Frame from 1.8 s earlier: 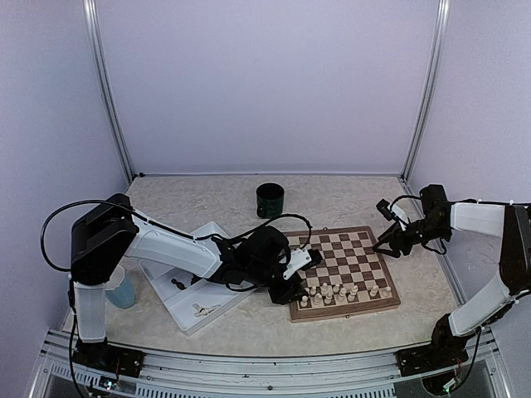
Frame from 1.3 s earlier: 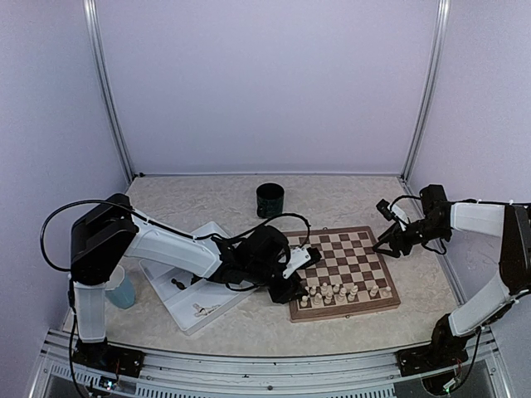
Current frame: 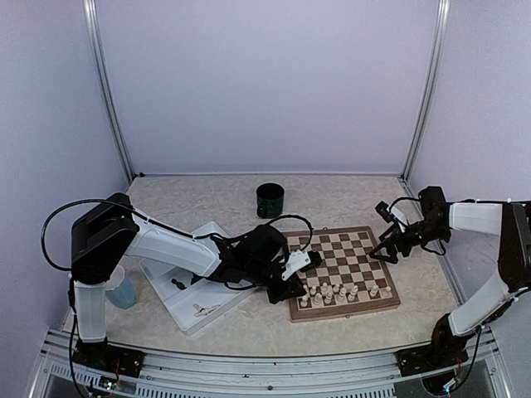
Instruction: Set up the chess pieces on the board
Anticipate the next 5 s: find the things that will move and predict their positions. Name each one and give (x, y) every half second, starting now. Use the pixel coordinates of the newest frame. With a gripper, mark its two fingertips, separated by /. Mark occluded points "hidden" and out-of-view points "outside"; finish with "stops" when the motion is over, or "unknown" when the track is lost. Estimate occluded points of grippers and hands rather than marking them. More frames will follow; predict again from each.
white pawn: hidden hidden hidden hidden (240, 288) (240, 288) (240, 288) (241, 287) (242, 286) (233, 272) (236, 251)
robot's left gripper: (302, 288)/(305, 294) (302, 289)/(304, 294) (301, 287)/(305, 298) (286, 265)/(295, 286) (223, 168)/(253, 191) (168, 145)/(202, 151) (218, 239)/(230, 246) (229, 279)/(237, 288) (239, 281)/(243, 285) (226, 271)/(228, 272) (228, 247)/(230, 247)
robot's right gripper: (371, 255)/(381, 239) (371, 255)/(381, 239) (371, 254)/(380, 239) (372, 222)/(382, 206) (380, 153)/(393, 136) (336, 136)/(341, 118) (277, 219)/(277, 203) (285, 230)/(285, 216) (290, 238)/(290, 223) (289, 238)/(289, 224) (266, 226)/(266, 216)

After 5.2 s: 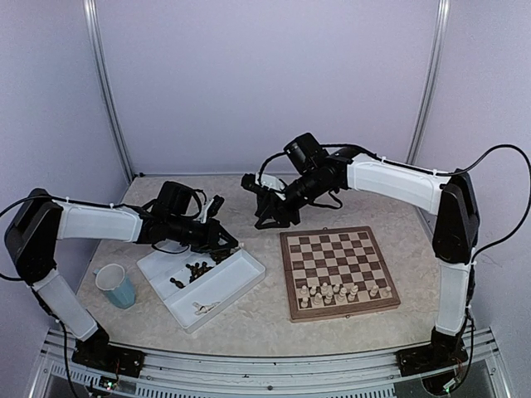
white pawn: (240, 245) (244, 237) (244, 245) hidden (241, 231) hidden hidden (234, 214) (237, 216) (243, 220) hidden
robot's left gripper: (235, 244)/(236, 243) (241, 234)/(241, 234) (240, 233)/(241, 232) (225, 227)/(233, 224) (238, 214)/(249, 213) (241, 231)/(252, 230) (241, 232)/(253, 229) (227, 219)/(238, 217) (228, 206)/(241, 203) (240, 215)/(250, 215) (239, 219)/(251, 219)
robot's right gripper: (256, 228)/(257, 217) (245, 240)/(245, 227) (247, 237)/(248, 225) (266, 235)/(268, 225) (285, 229)/(288, 220) (298, 228)/(300, 220) (300, 228)/(302, 220) stops

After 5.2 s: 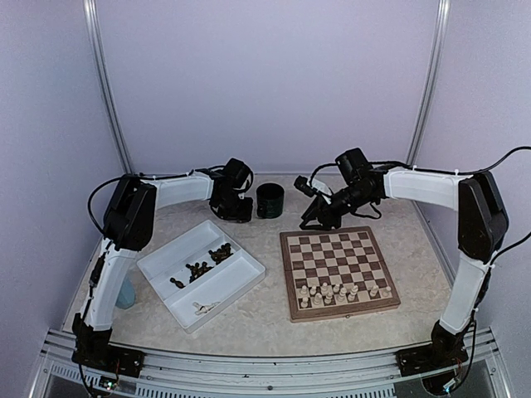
white pawn: hidden hidden hidden hidden (259, 188) (266, 188) hidden hidden hidden (318, 213) (337, 248)
robot's left gripper: (239, 219)/(250, 220) (242, 219)/(249, 220) (243, 219)/(248, 219) (239, 222)/(243, 221) (262, 189)/(265, 186) (266, 186)/(269, 182) (266, 184)/(268, 181) (263, 186)/(267, 181) (267, 201)/(273, 192) (253, 209)/(263, 200) (247, 209)/(257, 201)
robot's right gripper: (302, 227)/(304, 219) (302, 227)/(304, 219) (302, 228)/(304, 220) (301, 228)/(304, 220) (274, 198)/(279, 188) (264, 196)/(270, 188) (264, 191)/(269, 186) (266, 188)/(267, 187) (279, 204)/(280, 203) (322, 218)/(323, 217) (346, 240)/(347, 241)

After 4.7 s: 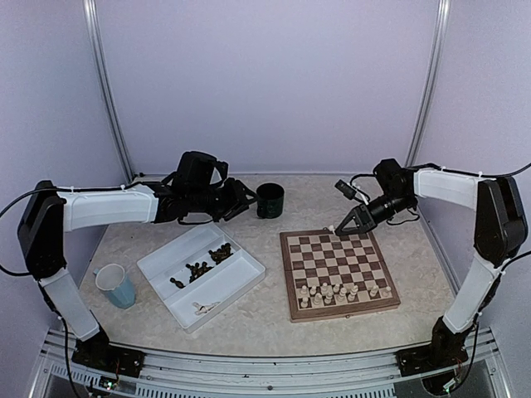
white pawn: (332, 229) (341, 264) (368, 283) stops
robot's left gripper: (248, 206)/(258, 198) (247, 210)/(257, 202) (247, 215)/(257, 207) (259, 207)/(271, 202) (259, 211)/(271, 208) (259, 215)/(271, 212) (259, 218)/(272, 216) (260, 218)/(272, 216) (260, 218)/(272, 216) (241, 242)/(254, 242) (202, 300)/(218, 296)
robot's right gripper: (337, 233)/(338, 232) (347, 250)/(348, 252) (347, 246)/(348, 249) (363, 240)/(364, 237) (373, 274)/(372, 264) (370, 282)/(369, 272) (368, 281)/(368, 279) (355, 286)/(355, 283) (351, 288)/(350, 282) (348, 269)/(346, 258) (345, 258)/(344, 247)

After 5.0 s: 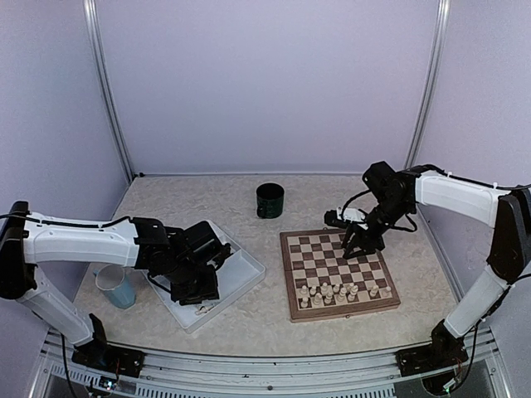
white pawn: (197, 305) (197, 305) hidden hidden hidden hidden hidden hidden hidden (334, 252) (361, 273)
white pawn: (199, 312) (199, 312) (200, 312) (209, 304) (215, 298) stops
tall white chess piece: (210, 307) (210, 307) (209, 306) (214, 298) (218, 292) stops
robot's left gripper: (202, 300)/(218, 296) (191, 305)/(202, 299) (202, 306)/(211, 301) (211, 287)/(216, 285) (227, 269)/(232, 270) (252, 259)/(256, 261) (266, 262)/(270, 265) (265, 262)/(269, 265) (257, 254)/(273, 265) (235, 211)/(261, 223) (250, 207)/(275, 220)
robot's right gripper: (345, 258)/(344, 247) (344, 261)/(342, 252) (344, 265)/(342, 256) (341, 263)/(340, 254) (313, 234)/(312, 228) (276, 247)/(274, 246) (268, 253)/(265, 252) (267, 258)/(265, 258) (270, 258)/(270, 257) (335, 243)/(336, 241) (367, 274)/(367, 271)

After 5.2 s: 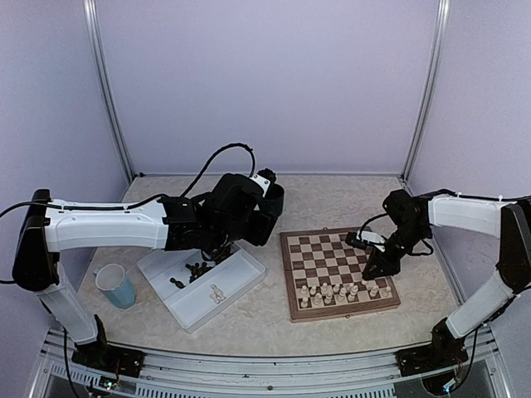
white pawn: (215, 298) (215, 298) (215, 298) (215, 298) (217, 298) (225, 292) (234, 279) (227, 267) stops
tall white chess piece: (218, 292) (218, 292) (218, 292) (218, 292) (220, 292) (221, 289) (227, 282) (220, 253) (209, 235) (212, 230) (215, 227)
robot's left gripper: (249, 207)/(274, 220) (246, 208)/(271, 220) (231, 223)/(253, 230) (208, 288)/(223, 285) (217, 289)/(226, 287) (226, 282)/(230, 282) (231, 266)/(234, 266) (217, 234)/(219, 232) (198, 223)/(199, 220) (200, 220)/(201, 217) (205, 219)/(205, 216)
robot's right gripper: (364, 278)/(365, 275) (359, 283)/(359, 279) (357, 276)/(358, 267) (351, 259)/(352, 251) (350, 260)/(350, 252) (337, 255)/(337, 247) (321, 246)/(321, 238) (278, 243)/(278, 235) (239, 227)/(241, 216) (224, 245)/(225, 231) (220, 239)/(222, 227)

